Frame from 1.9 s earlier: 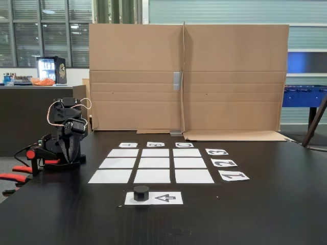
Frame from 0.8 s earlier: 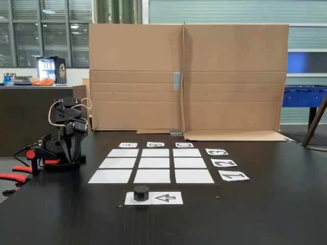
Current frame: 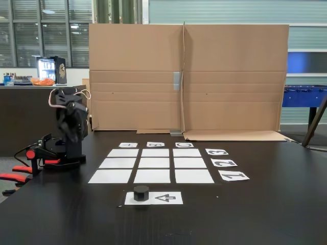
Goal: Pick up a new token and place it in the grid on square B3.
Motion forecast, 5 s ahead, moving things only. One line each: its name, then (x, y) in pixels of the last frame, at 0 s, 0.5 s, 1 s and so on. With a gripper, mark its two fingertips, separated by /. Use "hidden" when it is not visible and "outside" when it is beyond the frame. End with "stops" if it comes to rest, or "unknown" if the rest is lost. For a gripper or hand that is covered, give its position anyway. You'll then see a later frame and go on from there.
black cylindrical token: (141, 193) (141, 193) (141, 193) (141, 193) (141, 193) (141, 193) (141, 193) (141, 193) (141, 193) (136, 192) (132, 186)
black robot gripper: (75, 142)/(81, 140) (77, 127)/(96, 93) (79, 127)/(102, 95) (82, 140)/(104, 112) (100, 150)/(131, 132) (116, 162)/(150, 152) (122, 170)/(157, 163) (123, 182)/(157, 179) (124, 191)/(158, 191) (126, 195)/(143, 197) (125, 191)/(138, 190)

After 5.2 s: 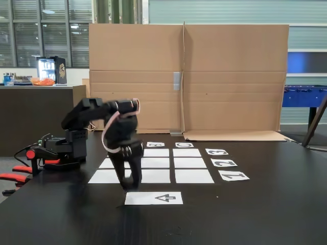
black cylindrical token: (130, 184) (132, 150) (145, 140) (149, 130) (151, 136) (150, 141) (151, 143) (154, 146) (153, 151) stops
black robot gripper: (125, 189)/(136, 188) (127, 156)/(139, 154) (139, 144)/(153, 143) (143, 134)/(156, 133) (145, 139)/(157, 138) (145, 144)/(156, 143) (145, 145)/(156, 145) (148, 146)/(163, 145) (148, 145)/(169, 141) (152, 136)/(180, 126) (154, 126)/(184, 109)

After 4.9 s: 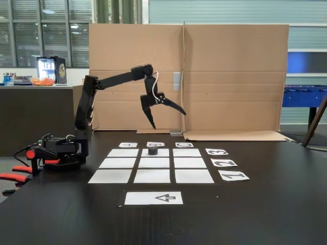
black robot gripper: (155, 129)/(185, 115) (142, 120)/(173, 98) (116, 123)/(143, 100) (97, 130)/(112, 118) (77, 138)/(81, 136) (76, 146)/(79, 145) (77, 155)/(79, 154) (74, 161)/(76, 160) (72, 162)/(75, 161) stops

